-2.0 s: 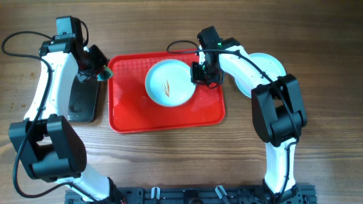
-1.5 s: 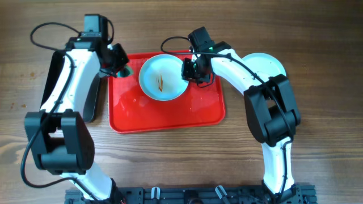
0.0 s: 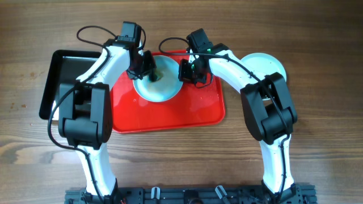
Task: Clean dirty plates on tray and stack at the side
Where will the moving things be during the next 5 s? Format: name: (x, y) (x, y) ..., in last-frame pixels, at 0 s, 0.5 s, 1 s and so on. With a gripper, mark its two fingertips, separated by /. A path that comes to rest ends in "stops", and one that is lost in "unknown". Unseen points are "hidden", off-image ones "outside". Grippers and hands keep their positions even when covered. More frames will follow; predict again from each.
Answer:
light blue plate: (158, 79) (158, 76) (159, 77) (158, 76) (174, 57) (202, 59) (231, 62) (260, 64) (258, 73) stops
green sponge: (154, 75) (155, 69) (158, 83) (123, 63) (121, 65) (121, 65) (121, 65) (121, 65) (99, 63) (76, 75) (75, 81)
robot's left gripper: (151, 72)/(151, 72) (155, 65)/(155, 65) (160, 82)/(160, 82) (123, 64)/(123, 64) (120, 65)/(120, 65) (120, 65)/(120, 65) (120, 65)/(120, 65) (120, 65)/(120, 65) (104, 59)/(104, 59) (73, 69)/(73, 69) (72, 70)/(72, 70)
robot's right gripper: (182, 79)/(182, 79) (182, 79)/(182, 80) (181, 80)/(181, 80) (176, 73)/(182, 75) (199, 57)/(200, 57) (205, 47)/(205, 47) (216, 57)/(217, 57) (287, 72)/(287, 72) (259, 62)/(274, 69) (209, 75)/(224, 75) (209, 78)/(220, 77)

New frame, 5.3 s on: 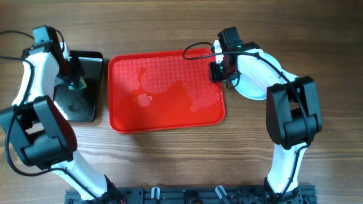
robot's left gripper: (76, 78)/(78, 77) (64, 80)/(86, 71) (62, 78)/(85, 67) (58, 50)/(84, 35) (59, 50)/(85, 35) (59, 50)/(85, 35) (59, 50)/(85, 35) (58, 50)/(84, 35) (79, 83)/(112, 83) (92, 107)/(122, 108) (89, 108)/(119, 107)
robot's right gripper: (210, 78)/(219, 77) (217, 77)/(218, 77) (218, 81)/(226, 82) (246, 49)/(281, 50) (266, 52)/(304, 48) (252, 105)/(283, 97) (260, 103)/(289, 103) stops

